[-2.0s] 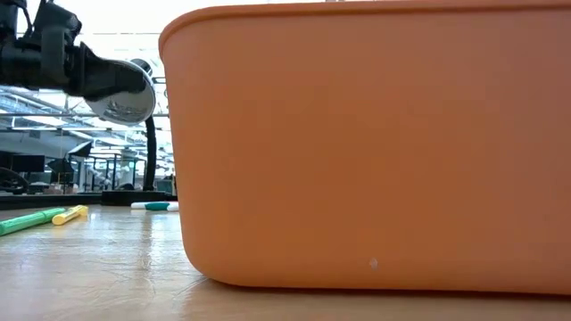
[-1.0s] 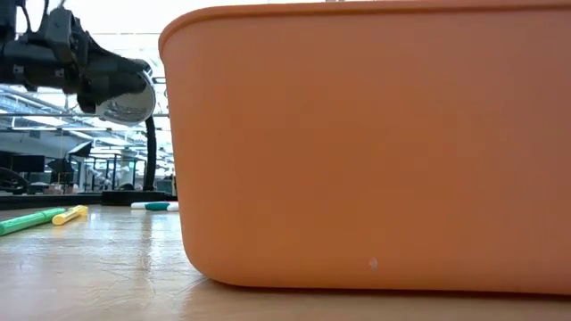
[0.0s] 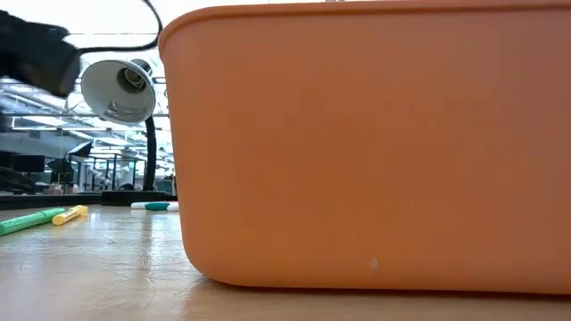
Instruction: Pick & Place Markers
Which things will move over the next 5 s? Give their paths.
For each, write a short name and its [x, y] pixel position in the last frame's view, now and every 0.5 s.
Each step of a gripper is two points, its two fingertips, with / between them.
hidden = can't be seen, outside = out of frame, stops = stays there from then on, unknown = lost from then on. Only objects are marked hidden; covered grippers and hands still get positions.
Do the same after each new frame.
orange plastic bin: [371, 145] [371, 145] [371, 145] [371, 145] [371, 145] [371, 145] [371, 145] [371, 145] [371, 145] [399, 147] [399, 147]
yellow highlighter: hidden hidden hidden [93, 249] [73, 256] [79, 269] [92, 275] [93, 275] [109, 269] [170, 251] [79, 243]
robot's left gripper: outside outside outside [27, 26]/[27, 26] outside [28, 47]/outside [125, 113]/[42, 116] [116, 179]/[30, 190] [123, 244]/[37, 260] [110, 261]/[90, 266] [60, 206]/[39, 208]

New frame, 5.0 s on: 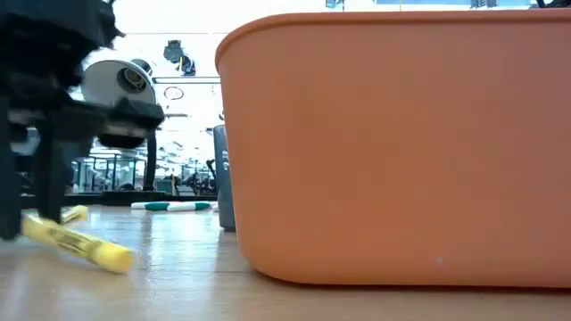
yellow highlighter: [79, 243] [95, 241] [89, 242] [89, 242] [89, 242] [89, 242] [89, 242] [108, 239] [159, 232] [170, 230] [167, 226]
robot's left gripper: [60, 206]/[39, 208] [73, 49]/[73, 49] outside outside outside outside outside [169, 176]/[112, 201] [176, 216]/[127, 234] [172, 232]/[132, 241] [150, 241]/[143, 243]

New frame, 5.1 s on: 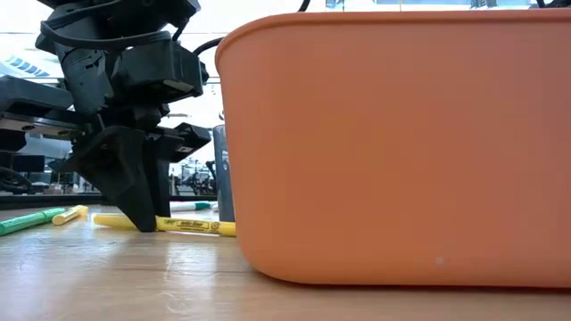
yellow highlighter: [166, 225] [203, 146] [240, 67] hidden hidden hidden hidden hidden hidden hidden hidden
green highlighter: [29, 221] [28, 219] [27, 216] [27, 215] [27, 215] [27, 215] [27, 215] [27, 215] [27, 215] [30, 207] [37, 188]
yellow highlighter: [70, 215] [70, 215] [70, 215] [70, 215] [70, 215] [70, 215] [70, 215] [70, 215] [70, 215] [75, 215] [90, 214]
robot's left gripper: [148, 242]/[142, 244] [105, 148]/[96, 147] [221, 3]/outside [329, 73]/[328, 71] [334, 139]/[333, 138] [241, 104]/[229, 97] [67, 133]/[78, 129] outside/[26, 185] outside/[2, 221] outside outside

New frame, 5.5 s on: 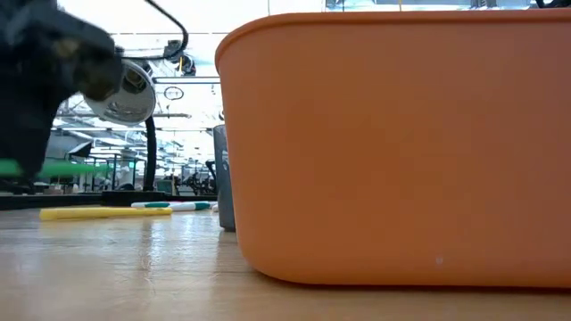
green highlighter: [45, 169] [154, 64] [260, 26] hidden hidden hidden hidden hidden hidden hidden hidden
robot's left gripper: [30, 162]/[32, 160] [173, 47]/[174, 43] [274, 17]/[274, 13] [307, 100]/[307, 98] [312, 141]/[314, 137] [238, 93]/[239, 81] [148, 115]/[152, 114] [112, 179]/[118, 185] [113, 192]/[120, 196] [107, 218]/[115, 223] [101, 220]/[107, 224]

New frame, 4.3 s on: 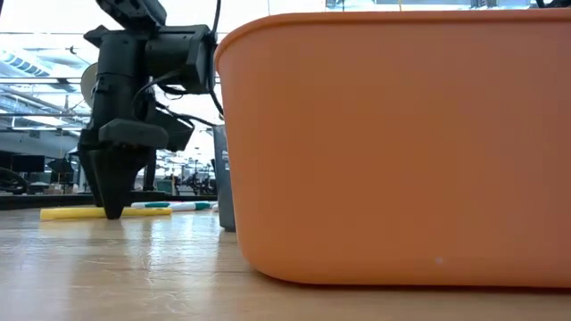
yellow highlighter: [104, 213] [104, 213] [106, 213] [138, 157] [177, 94] [244, 2] hidden hidden hidden hidden hidden
robot's left gripper: [108, 212]/[116, 216] [103, 219]/[110, 224] [98, 222]/[101, 223] [107, 207]/[108, 208] [192, 72]/[193, 69] outside [309, 95]/[309, 93] [307, 132]/[310, 127] [227, 53]/[229, 50] [178, 111]/[185, 110] [158, 169]/[166, 172]

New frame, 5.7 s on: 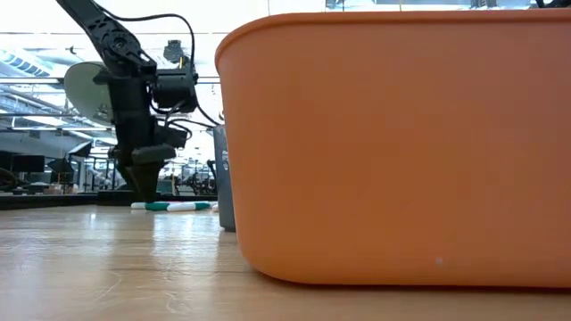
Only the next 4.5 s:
orange plastic bin: [399, 147] [399, 147] [399, 147] [399, 147] [399, 147] [399, 147] [392, 146] [380, 145] [368, 144] [360, 144]
pink and white marker: [161, 205] [160, 205] [165, 187] [202, 119] hidden hidden hidden hidden hidden hidden
robot's left gripper: [151, 201]/[159, 204] [148, 213]/[151, 214] [160, 193]/[161, 193] [208, 87]/[208, 85] outside [293, 10]/[292, 5] [319, 64]/[319, 60] [294, 83]/[294, 79] [251, 98]/[249, 95] [254, 102]/[246, 86]

